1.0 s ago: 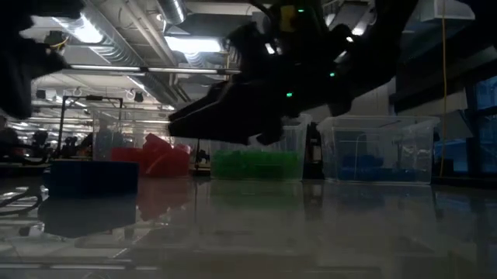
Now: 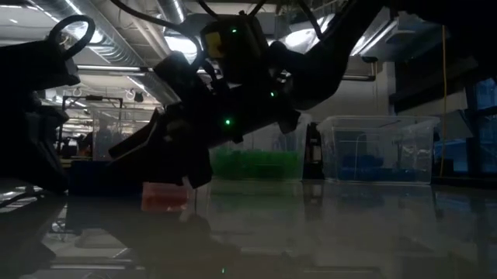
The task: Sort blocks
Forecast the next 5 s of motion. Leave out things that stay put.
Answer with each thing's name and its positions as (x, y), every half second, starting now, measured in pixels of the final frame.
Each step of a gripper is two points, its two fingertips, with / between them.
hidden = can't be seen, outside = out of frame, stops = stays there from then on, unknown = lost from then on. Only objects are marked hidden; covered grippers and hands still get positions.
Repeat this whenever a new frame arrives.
blue block: (107, 179) (110, 179) (116, 177) (134, 174) (182, 117) (263, 71) (341, 78) (386, 137) (411, 164) stops
robot's left gripper: (68, 188)/(68, 188) (81, 181)/(81, 181) (84, 179)/(84, 179) (75, 153)/(75, 153) (72, 148)/(72, 148) (73, 148)/(73, 148) (74, 148)/(74, 148) (81, 147)/(81, 147) (134, 140)/(134, 140) (185, 109)/(185, 109) (160, 96)/(160, 96)
robot's right gripper: (97, 158)/(111, 141) (73, 179)/(92, 167) (73, 186)/(85, 177) (96, 173)/(102, 162) (154, 124)/(149, 119) (249, 83)/(238, 75) (333, 85)/(330, 75) (363, 117)/(362, 104) (330, 77)/(326, 73) (326, 89)/(320, 87) (344, 77)/(343, 77)

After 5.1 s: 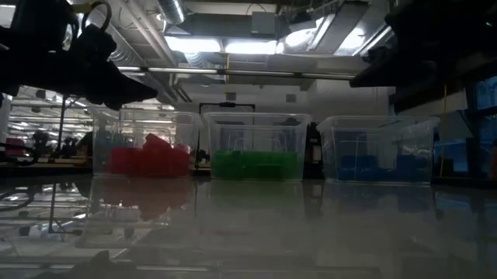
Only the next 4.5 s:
robot's left gripper: (158, 95)/(158, 95) (156, 86)/(156, 86) (152, 75)/(152, 75) (145, 87)/(145, 87) (135, 72)/(135, 72) stops
robot's right gripper: (350, 78)/(349, 78) (380, 69)/(380, 69) (394, 76)/(393, 76) (393, 71)/(392, 71) stops

